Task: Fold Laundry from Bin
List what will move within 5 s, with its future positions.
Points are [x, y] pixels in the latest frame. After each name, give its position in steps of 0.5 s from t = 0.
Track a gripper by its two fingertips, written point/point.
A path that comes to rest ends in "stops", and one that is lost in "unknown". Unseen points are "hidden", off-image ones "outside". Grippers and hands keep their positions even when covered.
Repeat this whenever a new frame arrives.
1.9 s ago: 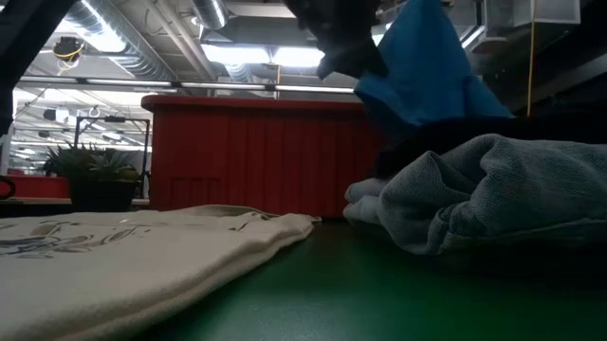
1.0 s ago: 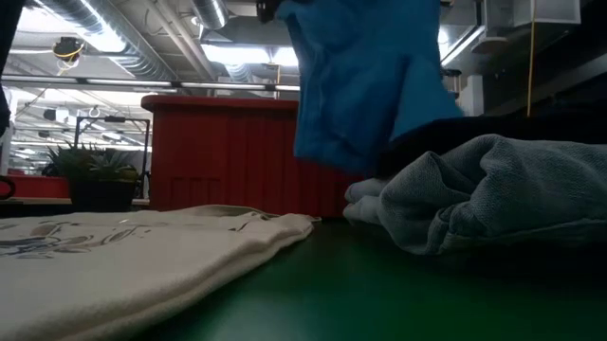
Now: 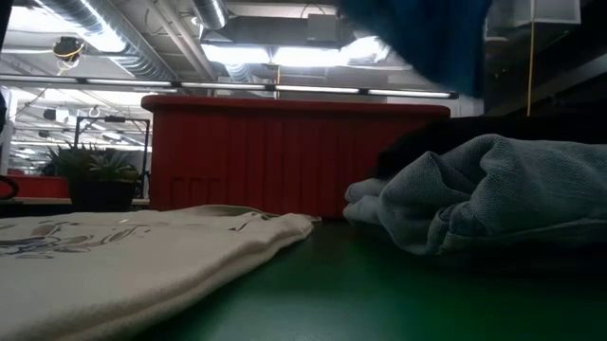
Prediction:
blue garment: [419, 9] [549, 18] [603, 54] [605, 60] [602, 53] [569, 65] [528, 82] [487, 99] [479, 105] [479, 109] [479, 116]
robot's left gripper: outside outside outside outside outside outside outside [343, 77]/[343, 77] [343, 73]/[345, 72] [346, 116]/[348, 116] [343, 126]/[349, 127]
robot's right gripper: outside outside outside outside outside outside [547, 2]/[546, 3] [494, 87]/[494, 87] [491, 102]/[490, 102] [486, 105]/[485, 105] [493, 105]/[482, 105]

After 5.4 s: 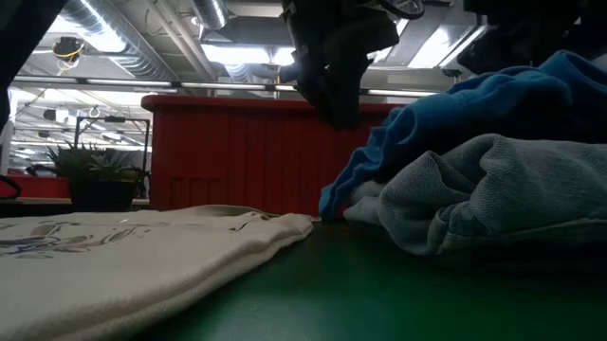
blue garment: [479, 121] [479, 121] [479, 121] [479, 122] [479, 123] [474, 125] [466, 128] [460, 131] stops
robot's left gripper: [341, 130]/[354, 130] [343, 128]/[356, 127] [346, 126]/[359, 125] [346, 126]/[360, 125] [346, 125]/[360, 124] [348, 124]/[361, 123] [356, 122]/[369, 117] [432, 71]/[448, 48] [437, 128]/[455, 115] [426, 137]/[443, 124] [437, 130]/[456, 115]
robot's right gripper: [537, 58]/[508, 77] outside/[551, 22] outside outside/[595, 76] outside/[589, 112] outside outside outside outside outside outside

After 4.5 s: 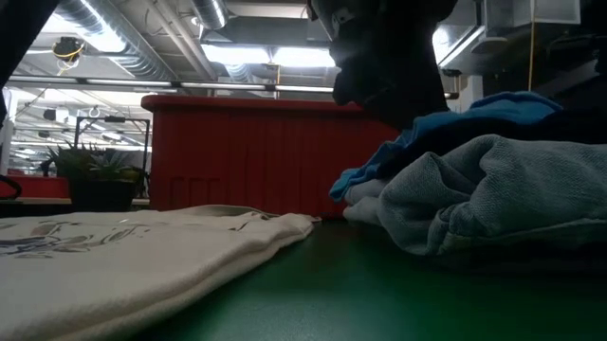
blue garment: [460, 134] [460, 134] [460, 134] [460, 134] [460, 134] [460, 134] [478, 129] [498, 116] stops
robot's left gripper: [426, 137]/[443, 124] [437, 130]/[456, 115] [437, 130]/[456, 115] [437, 130]/[456, 115] [437, 130]/[456, 115] [437, 130]/[456, 115] [437, 129]/[457, 113] [447, 80]/[468, 48] [496, 42]/outside [479, 66]/[508, 36] [474, 70]/[502, 43]
robot's right gripper: outside outside outside outside/[600, 128] outside/[565, 117] outside/[605, 123] outside outside outside outside outside

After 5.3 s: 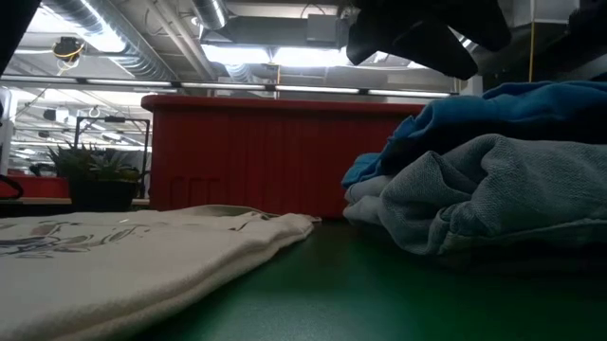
blue garment: [498, 119] [498, 119] [498, 119] [498, 119] [498, 126] [498, 133] [498, 128] [498, 127] [498, 127] [498, 127] [496, 122]
robot's left gripper: [475, 69]/[503, 41] [475, 69]/[504, 41] [476, 69]/[504, 40] [477, 68]/[505, 38] [452, 150]/[480, 135] [454, 143]/[482, 126] [418, 48]/[435, 22] [372, 104]/[386, 94] [364, 136]/[387, 123] [362, 171]/[384, 162] [389, 152]/[391, 151]
robot's right gripper: outside outside outside outside outside outside outside outside/[600, 77] outside/[600, 77] outside/[600, 78] outside/[584, 74]

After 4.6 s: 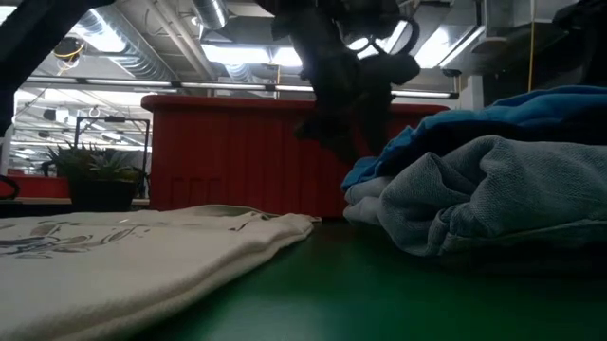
blue garment: [498, 127] [495, 122] [493, 116] [491, 111] [492, 108] [493, 107] stops
robot's left gripper: [365, 171]/[387, 162] [394, 145]/[395, 144] [433, 101]/[434, 101] [454, 77]/[454, 77] [471, 50]/[472, 50] [521, 104]/[522, 103] [523, 140]/[549, 121] [491, 56]/[514, 17] [376, 90]/[380, 66] [376, 103]/[381, 87] [375, 114]/[380, 102]
robot's right gripper: outside/[600, 77] outside/[577, 72] [557, 36]/[528, 34] [494, 69]/[472, 64] [511, 82]/[480, 85] [498, 92]/[466, 92] [489, 94]/[457, 93] [456, 75]/[428, 73] [418, 63]/[396, 63] [425, 133]/[396, 134] [420, 166]/[389, 162]

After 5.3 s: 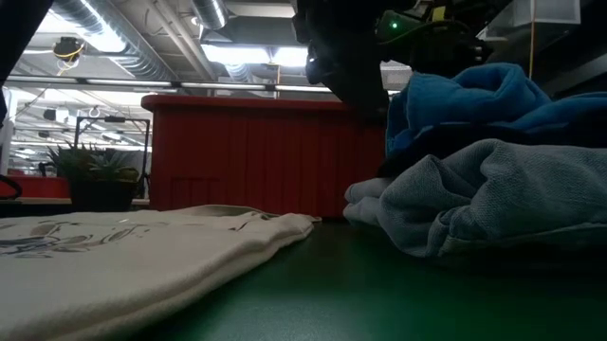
robot's left gripper: [372, 117]/[378, 106] [367, 124]/[373, 115] [364, 131]/[370, 124] [325, 147]/[327, 143] [291, 150]/[290, 151] [288, 151]/[286, 153] [293, 151]/[292, 153] [314, 150]/[315, 151] [359, 140]/[368, 138] [313, 99]/[318, 99] [256, 69]/[259, 68]
robot's right gripper: [433, 169]/[404, 165] [420, 167]/[418, 167] [426, 141]/[425, 141] [417, 149]/[400, 145] [428, 166]/[397, 163] [443, 182]/[413, 180] [426, 168]/[422, 167] [417, 140]/[415, 140] [437, 141]/[436, 141] [435, 141]/[434, 141] [433, 141]/[431, 141]

